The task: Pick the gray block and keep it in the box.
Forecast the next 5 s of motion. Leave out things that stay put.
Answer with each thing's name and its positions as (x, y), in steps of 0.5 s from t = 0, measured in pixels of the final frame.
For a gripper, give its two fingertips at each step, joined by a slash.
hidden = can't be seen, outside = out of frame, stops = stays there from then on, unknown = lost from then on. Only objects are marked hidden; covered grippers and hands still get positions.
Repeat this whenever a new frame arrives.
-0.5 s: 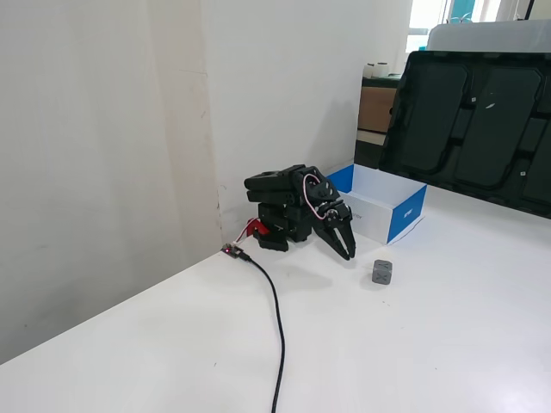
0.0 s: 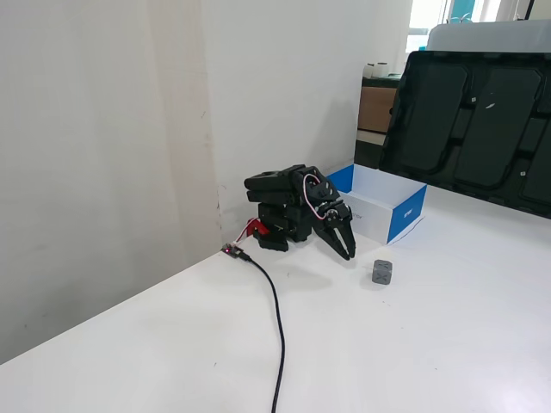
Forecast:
gripper: (352, 258)/(352, 258) (352, 258)/(352, 258) (352, 258)/(352, 258) (352, 258)/(352, 258) (353, 257)/(353, 257) (359, 246)/(359, 246) (361, 248)/(361, 248) (369, 254)/(372, 255) (373, 261)/(398, 264) (374, 264)/(399, 268) (373, 269)/(399, 273)

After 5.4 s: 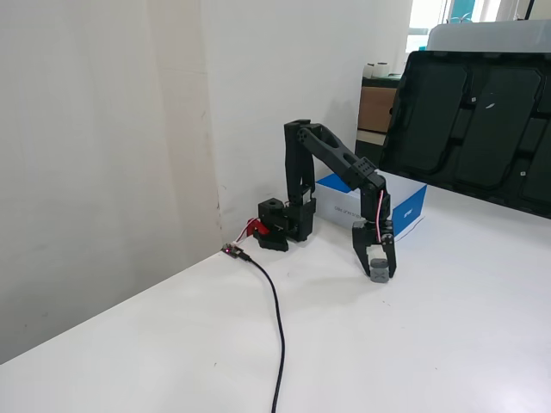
gray block: (379, 270) (388, 262) (423, 216) (409, 183) (386, 163) (382, 195) (394, 206) stops
gripper: (372, 274)/(386, 277) (381, 267)/(395, 270) (416, 224)/(431, 221) (410, 185)/(422, 180) (380, 171)/(389, 166) (373, 173)/(385, 166) (382, 178)/(382, 178) (391, 212)/(391, 212) (370, 235)/(370, 235) (367, 241)/(367, 241) (358, 252)/(358, 252)

